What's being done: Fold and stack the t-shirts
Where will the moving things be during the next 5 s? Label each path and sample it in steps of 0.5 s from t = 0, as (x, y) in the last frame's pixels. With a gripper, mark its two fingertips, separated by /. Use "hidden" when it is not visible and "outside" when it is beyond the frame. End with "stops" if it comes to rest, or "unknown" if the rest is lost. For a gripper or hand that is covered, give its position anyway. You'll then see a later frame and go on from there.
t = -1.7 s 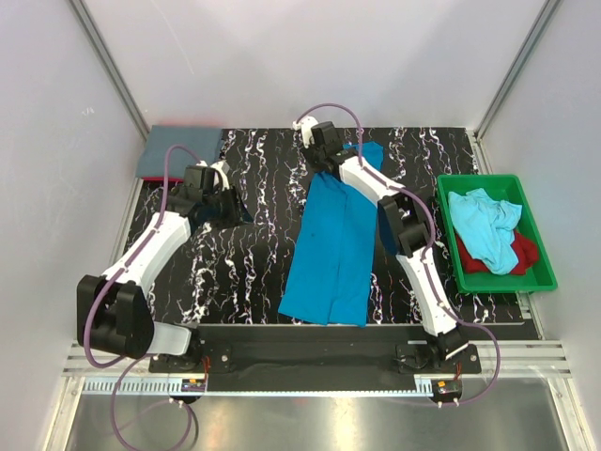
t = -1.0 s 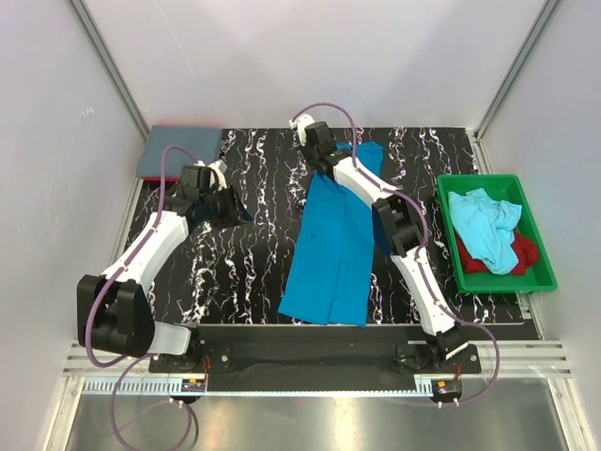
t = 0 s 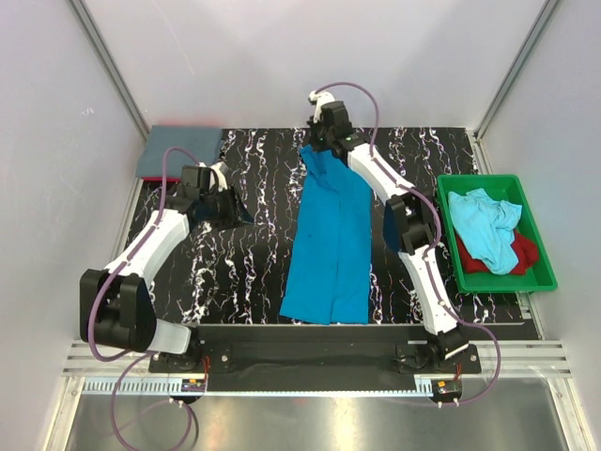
robot's left gripper: (244, 224)/(253, 221) (245, 227)/(254, 224) (246, 228)/(255, 224) (246, 227)/(255, 224) (246, 227)/(255, 224) (246, 226)/(255, 223) (246, 225)/(255, 222) (246, 225)/(255, 221) (259, 242)/(268, 239) (275, 295)/(285, 295) (279, 314)/(290, 315)
robot's right gripper: (310, 141)/(310, 141) (307, 137)/(308, 137) (315, 154)/(322, 153) (298, 174)/(304, 168) (307, 175)/(313, 168) (310, 178)/(316, 170) (311, 183)/(316, 176) (311, 185)/(313, 182) (293, 180)/(302, 175) (336, 271)/(349, 276) (357, 308)/(374, 318)

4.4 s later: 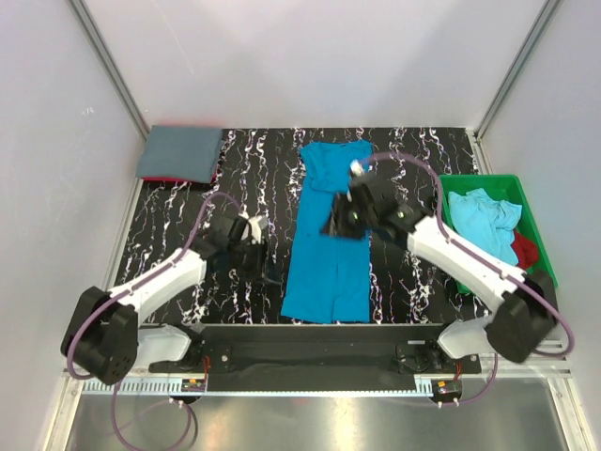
blue t-shirt: (332, 234) (332, 234) (332, 234) (332, 234) (332, 234) (332, 234) (333, 233) (334, 211) (335, 200) (336, 196) (336, 193)
robot's left gripper: (271, 282)/(281, 281) (277, 314)/(288, 315) (283, 312)/(292, 312) (286, 314)/(293, 313) (282, 312)/(293, 312) (287, 312)/(288, 312) (300, 305)/(300, 305) (308, 241)/(308, 241) (305, 211)/(305, 211) (305, 199)/(305, 199) (302, 192)/(304, 191)
robot's right gripper: (320, 233)/(332, 236) (354, 302)/(373, 312) (359, 311)/(373, 319) (362, 316)/(374, 323) (367, 318)/(367, 318) (369, 319)/(369, 319) (369, 306)/(369, 306) (365, 246)/(365, 246) (370, 207)/(370, 207) (372, 195)/(372, 195) (371, 190)/(372, 190)

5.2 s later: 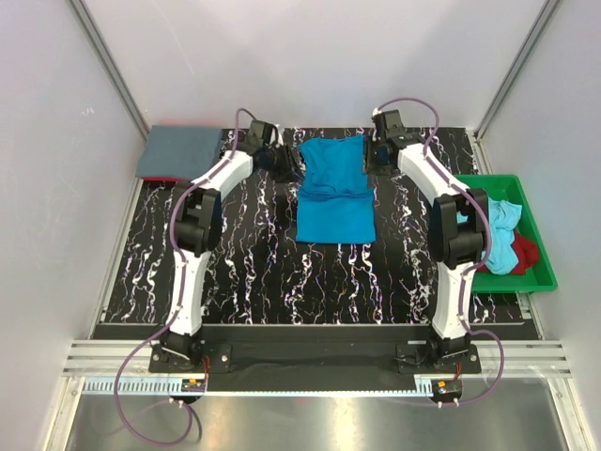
blue t-shirt: (335, 192) (335, 192) (335, 192) (335, 192) (335, 192) (335, 192) (335, 191) (335, 197) (334, 213) (334, 225) (334, 225)
robot's left gripper: (298, 180)/(303, 177) (302, 208)/(306, 206) (308, 190)/(312, 189) (289, 194)/(295, 191) (294, 237)/(304, 235) (293, 238)/(301, 237) (299, 237)/(299, 237) (299, 241)/(299, 241) (296, 269)/(296, 269) (287, 278)/(297, 277) (292, 280)/(300, 278)
robot's right gripper: (363, 172)/(376, 173) (364, 190)/(368, 190) (358, 194)/(362, 194) (365, 211)/(372, 212) (367, 238)/(374, 239) (365, 234)/(377, 238) (368, 242)/(376, 245) (372, 247)/(372, 247) (375, 265)/(375, 265) (376, 279)/(376, 279) (375, 278)/(375, 278)

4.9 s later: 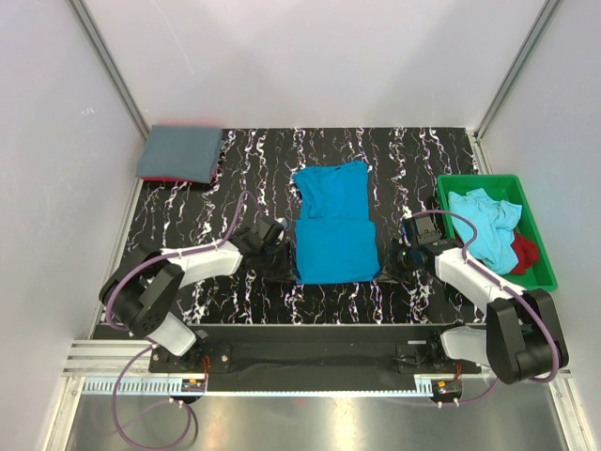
blue t-shirt: (334, 225) (334, 225) (335, 225) (335, 227) (338, 228) (340, 235) (339, 218) (339, 207) (339, 200) stops
robot's left gripper: (291, 280)/(300, 278) (298, 280)/(299, 279) (292, 281)/(301, 279) (299, 281)/(299, 281) (303, 269)/(303, 269) (305, 273)/(305, 273) (309, 193)/(309, 193) (307, 166)/(307, 166) (299, 169)/(305, 165) (301, 199)/(310, 197) (297, 207)/(307, 205)
robot's right gripper: (375, 278)/(375, 278) (375, 278)/(375, 278) (374, 280)/(374, 280) (373, 281)/(373, 281) (378, 275)/(378, 275) (382, 280)/(382, 280) (376, 207)/(376, 207) (377, 178)/(377, 178) (373, 175)/(389, 184) (366, 204)/(379, 210) (363, 214)/(374, 219)

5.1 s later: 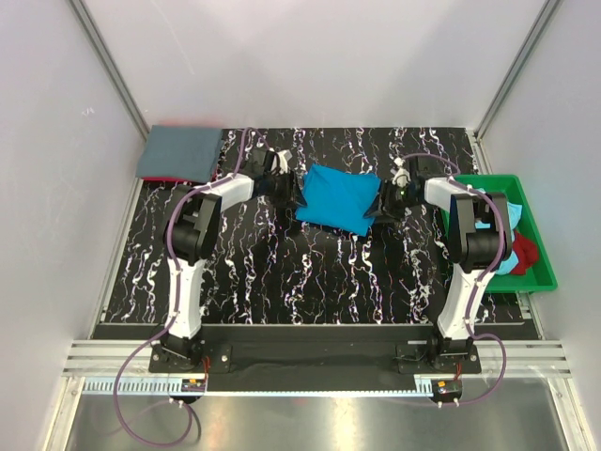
blue t-shirt: (339, 199) (338, 204) (335, 211) stops
robot's left gripper: (297, 207)/(306, 205) (300, 217)/(300, 217) (290, 220)/(299, 216) (299, 185)/(309, 184) (294, 184)/(303, 181) (297, 189)/(305, 185) (294, 192)/(304, 188) (300, 196)/(310, 193) (303, 195)/(312, 191) (303, 192)/(316, 187) (307, 192)/(319, 189)
robot's right gripper: (364, 216)/(373, 221) (369, 225)/(369, 225) (367, 220)/(375, 225) (369, 192)/(380, 198) (371, 216)/(379, 221) (368, 217)/(378, 223) (370, 227)/(372, 228) (370, 227)/(372, 228) (369, 227)/(372, 229) (367, 223)/(374, 228) (367, 219)/(374, 224)

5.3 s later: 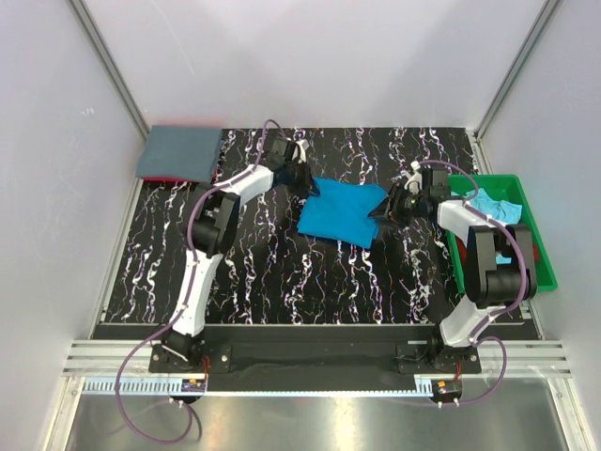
blue t-shirt: (342, 211) (329, 213) (295, 209) (240, 190) (210, 170) (195, 157) (191, 151) (189, 155) (179, 152) stops
robot's left gripper: (318, 194)/(319, 194) (305, 190)/(305, 190) (272, 184)/(272, 184) (226, 162)/(227, 162) (196, 132)/(196, 132) (185, 120)/(185, 120) (169, 119)/(169, 119) (161, 133)/(161, 133) (137, 134)/(148, 131) (149, 129)/(170, 124) (235, 162)/(263, 161)
robot's right gripper: (369, 215)/(375, 220) (370, 212)/(377, 217) (371, 212)/(378, 217) (371, 212)/(378, 217) (371, 209)/(378, 215) (371, 206)/(378, 211) (371, 205)/(379, 211) (372, 205)/(380, 210) (373, 205)/(381, 211) (373, 205)/(381, 212) (378, 186)/(398, 199)

